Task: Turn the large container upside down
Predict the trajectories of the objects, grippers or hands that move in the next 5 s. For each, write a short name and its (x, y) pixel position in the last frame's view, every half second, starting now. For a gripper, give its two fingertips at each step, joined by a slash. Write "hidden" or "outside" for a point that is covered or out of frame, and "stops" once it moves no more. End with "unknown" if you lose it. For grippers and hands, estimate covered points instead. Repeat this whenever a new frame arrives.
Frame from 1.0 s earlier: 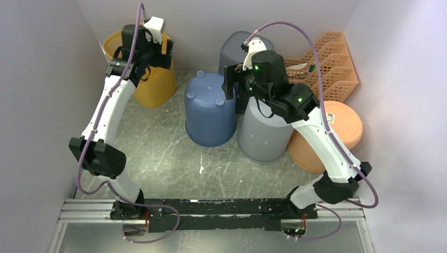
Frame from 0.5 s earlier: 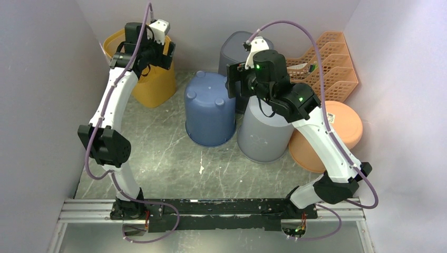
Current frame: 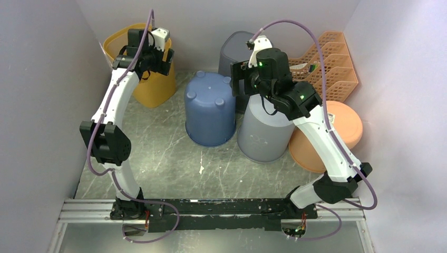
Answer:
yellow plastic bin: (143, 66) (137, 67) (134, 74) (131, 80) (136, 85) (146, 88) (148, 89) (149, 87) (152, 81) (153, 77) (145, 81)
robot's left gripper: (152, 60)/(169, 67) (159, 67)/(159, 67) (152, 72)/(152, 72) (137, 64)/(137, 64) (117, 77)/(117, 77) (123, 86)/(124, 85) (124, 91)/(126, 87) (129, 86)/(129, 86) (124, 76)/(124, 76) (129, 78)/(129, 78) (115, 96)/(115, 96)
robot's right gripper: (231, 83)/(254, 77) (233, 86)/(255, 80) (234, 91)/(256, 85) (232, 92)/(253, 86) (232, 93)/(254, 87) (231, 97)/(252, 91) (232, 100)/(252, 93) (232, 99)/(252, 93) (230, 100)/(250, 93) (226, 98)/(246, 92) (224, 99)/(243, 93)

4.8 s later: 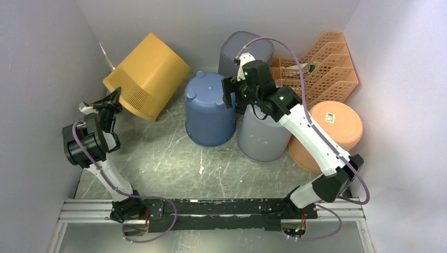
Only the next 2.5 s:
yellow plastic bin: (148, 77) (141, 87) (147, 100) (151, 101) (152, 97) (152, 96)
robot's left gripper: (122, 90)/(122, 90) (118, 109)/(116, 107) (134, 129)/(129, 121) (123, 118)/(126, 107) (111, 110)/(123, 98) (99, 92)/(115, 80)

